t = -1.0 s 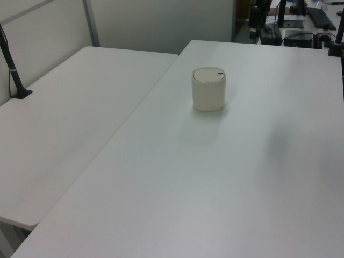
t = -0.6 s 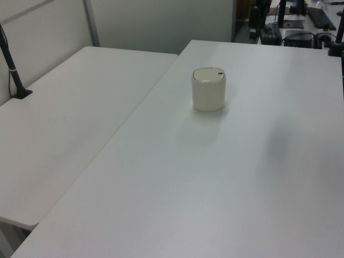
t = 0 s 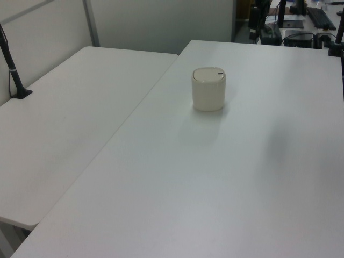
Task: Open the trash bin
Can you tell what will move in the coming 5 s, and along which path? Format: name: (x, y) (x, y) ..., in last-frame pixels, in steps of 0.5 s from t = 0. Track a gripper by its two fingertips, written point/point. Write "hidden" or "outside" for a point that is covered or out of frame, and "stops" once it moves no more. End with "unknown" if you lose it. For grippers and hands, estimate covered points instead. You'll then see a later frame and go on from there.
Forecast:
gripper: (260, 29)/(253, 39) (260, 30)/(253, 40) (252, 33)/(249, 43) (229, 41)/(226, 43) (216, 52)/(216, 52) (219, 64)/(219, 64) (216, 72)/(216, 72) (216, 72)/(215, 72) (222, 48)/(222, 48) (245, 34)/(236, 37) (263, 35)/(247, 43)

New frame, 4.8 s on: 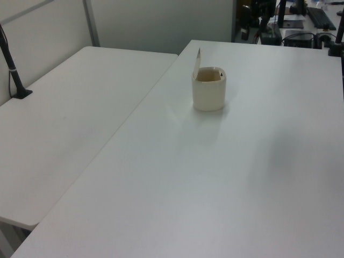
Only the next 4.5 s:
gripper: (261, 32)/(245, 39) (262, 37)/(250, 46) (259, 35)/(250, 44) stops

